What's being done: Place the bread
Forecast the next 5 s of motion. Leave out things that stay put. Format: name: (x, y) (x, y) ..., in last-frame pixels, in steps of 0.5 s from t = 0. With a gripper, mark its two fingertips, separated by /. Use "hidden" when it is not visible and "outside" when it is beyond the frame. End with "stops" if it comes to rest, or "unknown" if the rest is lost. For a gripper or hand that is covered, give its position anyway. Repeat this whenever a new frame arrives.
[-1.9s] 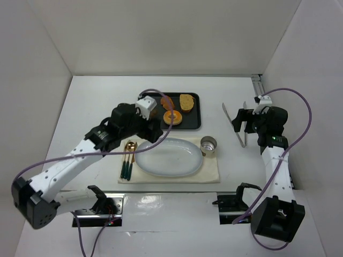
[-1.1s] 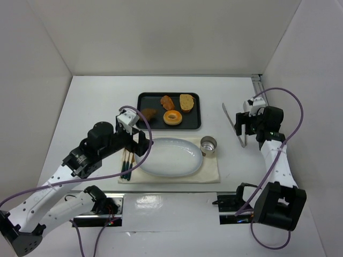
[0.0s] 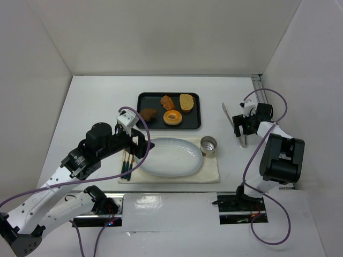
metal tongs: (238, 124) (238, 124) (238, 123) (239, 113) (236, 110) (220, 104) (202, 100) (188, 99) (184, 99) (183, 100) (183, 102)
robot's right gripper: (235, 132)/(250, 128) (235, 131)/(248, 127) (236, 131)/(243, 129) (238, 121)/(244, 119) (237, 117)/(243, 115) (226, 109)/(232, 106) (203, 103)/(208, 99) (192, 107)/(196, 103) (184, 104)/(188, 100) (185, 104)/(189, 100) (186, 107)/(191, 103)

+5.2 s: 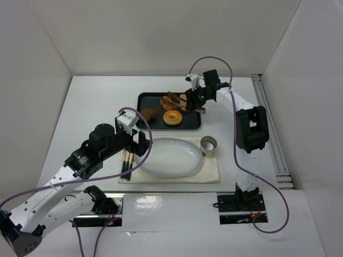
metal tongs: (183, 104) (182, 108) (183, 106) (187, 107) (193, 136) (194, 151) (194, 152) (195, 148) (207, 136) (230, 125) (237, 126)
orange-brown oval bread: (167, 103) (166, 103) (166, 102) (167, 101) (169, 135) (170, 154) (172, 157) stops
robot's right gripper: (186, 109)/(191, 105) (185, 113)/(188, 111) (186, 112)/(189, 110) (193, 112)/(196, 109) (202, 142)/(203, 138) (201, 156)/(201, 152) (201, 156)/(202, 150) (201, 154)/(203, 146) (207, 133)/(212, 125) (233, 125)/(241, 123) (234, 132)/(242, 131)

